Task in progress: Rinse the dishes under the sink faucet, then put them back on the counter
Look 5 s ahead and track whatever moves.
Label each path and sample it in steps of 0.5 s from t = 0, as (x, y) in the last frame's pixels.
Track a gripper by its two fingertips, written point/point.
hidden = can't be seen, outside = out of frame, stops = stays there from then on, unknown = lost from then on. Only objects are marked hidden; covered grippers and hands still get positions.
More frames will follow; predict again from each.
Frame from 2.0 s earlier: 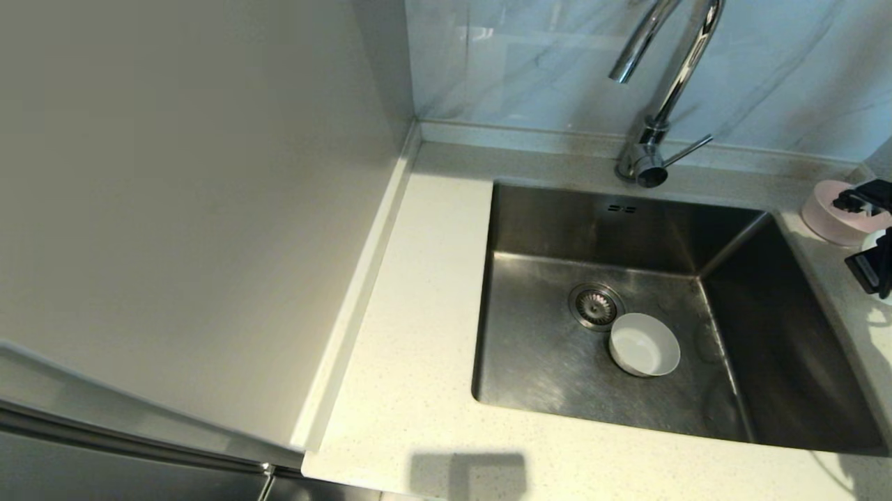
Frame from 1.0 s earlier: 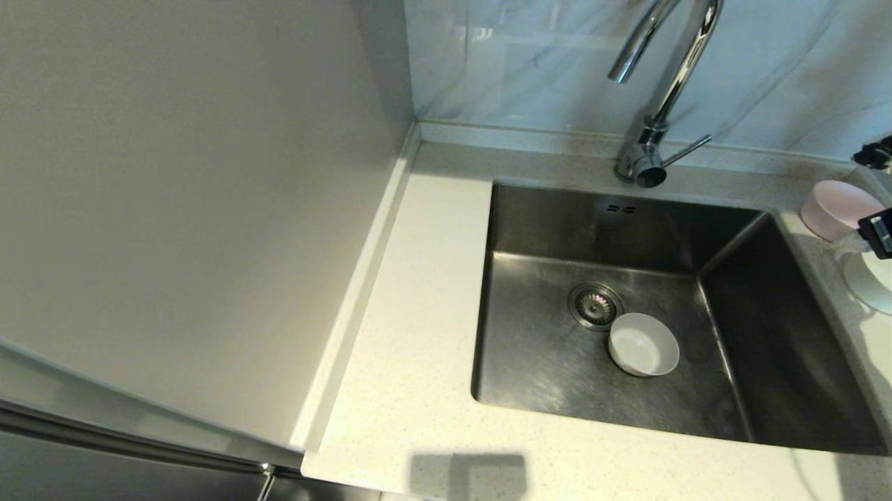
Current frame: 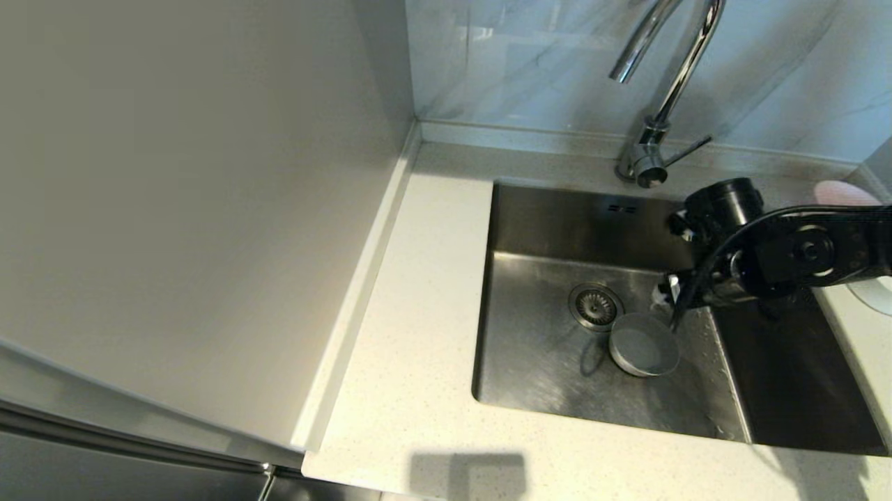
white bowl: (644, 345) (644, 345) (644, 345) (644, 345) (644, 345) (644, 345) (644, 345) (644, 345) (649, 338) (655, 328) (650, 315)
robot's right gripper: (661, 299)/(725, 288) (631, 341)/(693, 328) (608, 355)/(666, 342) (589, 349)/(643, 338) (588, 345)/(641, 336) (588, 346)/(641, 337) (586, 346)/(638, 337) (586, 342)/(637, 334) (599, 336)/(631, 331) (618, 336)/(619, 336) (637, 309)/(639, 309)

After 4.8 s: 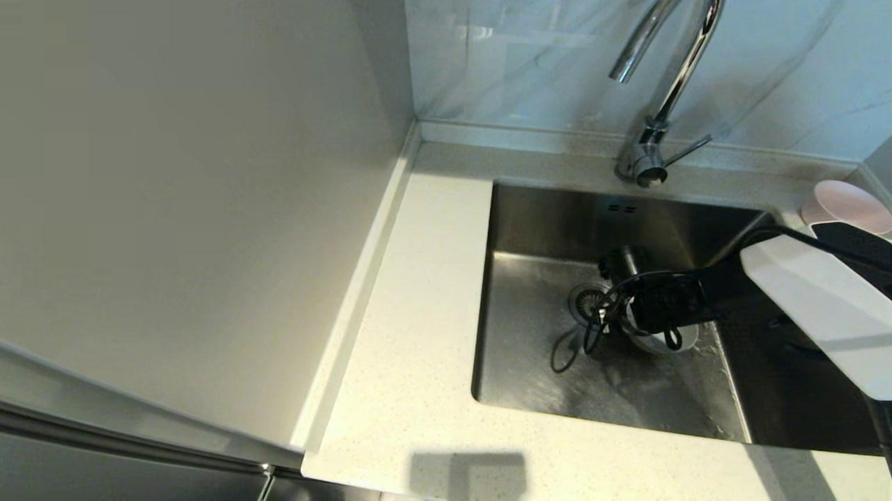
white bowl: (659, 323) (637, 304) (614, 286) (598, 277) (596, 298) (623, 298) (757, 285) (888, 264) hidden hidden hidden
robot's right gripper: (626, 324)/(628, 324) (656, 283)/(658, 283) (615, 256)/(617, 257) (560, 223)/(561, 226) (542, 236)/(543, 239) (565, 267)/(567, 269) (729, 270)/(731, 270) (877, 286)/(880, 286) outside outside outside

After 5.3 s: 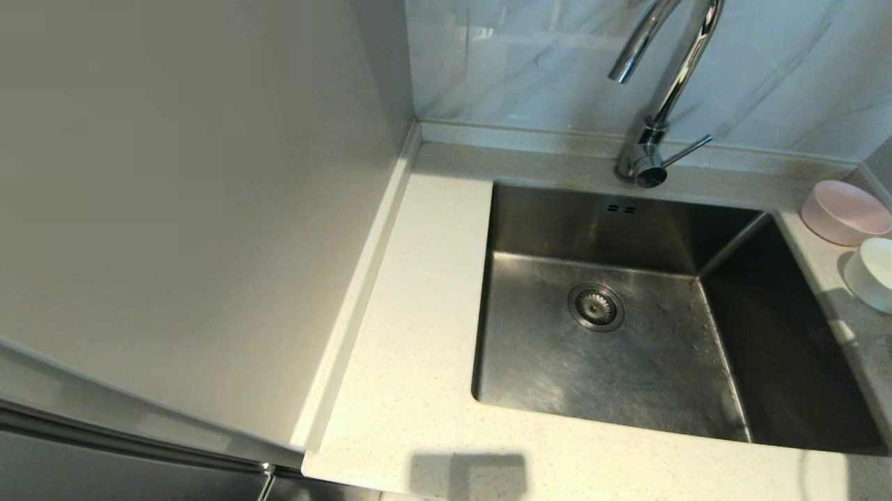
robot's right gripper: outside (804, 271)/(881, 264) (812, 275)/outside outside outside outside outside stops

